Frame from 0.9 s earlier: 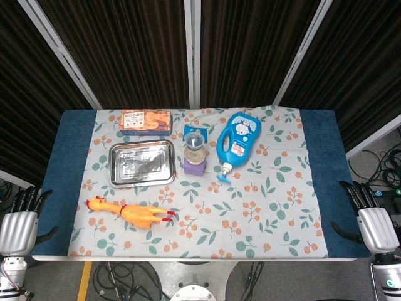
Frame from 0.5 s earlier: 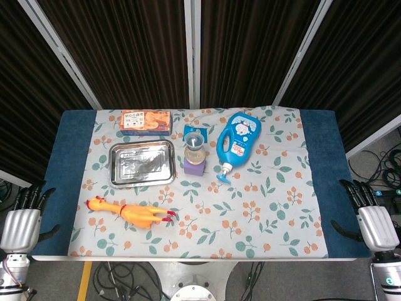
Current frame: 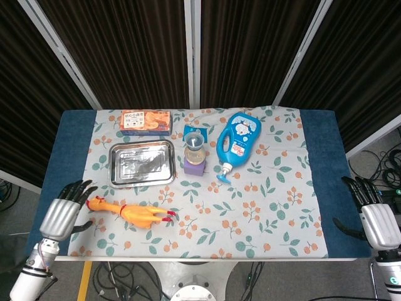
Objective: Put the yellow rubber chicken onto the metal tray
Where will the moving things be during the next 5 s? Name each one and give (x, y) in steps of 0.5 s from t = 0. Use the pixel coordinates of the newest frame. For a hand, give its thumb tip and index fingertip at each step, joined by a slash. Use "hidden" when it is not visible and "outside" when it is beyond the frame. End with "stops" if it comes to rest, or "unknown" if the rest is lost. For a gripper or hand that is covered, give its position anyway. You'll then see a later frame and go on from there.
yellow rubber chicken: (133, 213) (133, 213) (133, 213) (133, 211) (137, 204) (155, 197) (168, 192) (173, 188) stops
left robot hand: (92, 222)/(97, 187) (120, 221)/(128, 196) (121, 217)/(126, 201) (118, 213)/(122, 203) (121, 210)/(123, 200) (138, 202)/(141, 191) (153, 196)/(156, 184) (160, 192)/(163, 181) stops
right robot hand: (333, 219)/(342, 178) (335, 219)/(344, 178) (336, 219)/(345, 179) (335, 220)/(344, 179) (323, 221)/(328, 179) (276, 220)/(266, 177) (235, 214)/(216, 175) (209, 205)/(186, 172) (200, 198)/(183, 172) (196, 197)/(181, 174) (195, 199)/(181, 176)

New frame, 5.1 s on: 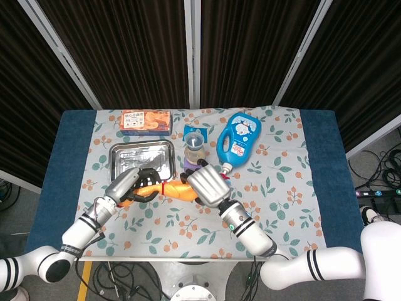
yellow rubber chicken: (175, 190) (174, 187) (173, 187) (173, 190) (173, 191) (166, 187) (141, 175) (135, 163) (139, 164) (137, 167) (137, 167)
left robot hand: (157, 192)/(160, 182) (157, 191)/(160, 181) (156, 190)/(159, 180) (155, 191)/(158, 180) (155, 191)/(158, 181) (148, 189)/(150, 180) (124, 181)/(126, 171) (117, 171)/(118, 161) (125, 171)/(125, 154) (111, 179)/(107, 148) (86, 181)/(79, 148)
right robot hand: (195, 199)/(182, 177) (198, 197)/(180, 167) (197, 199)/(176, 165) (193, 202)/(177, 176) (193, 202)/(180, 178) (205, 197)/(186, 163) (237, 194)/(221, 150) (270, 196)/(262, 148) (285, 195)/(283, 147) (299, 192)/(298, 149) (314, 189)/(312, 154)

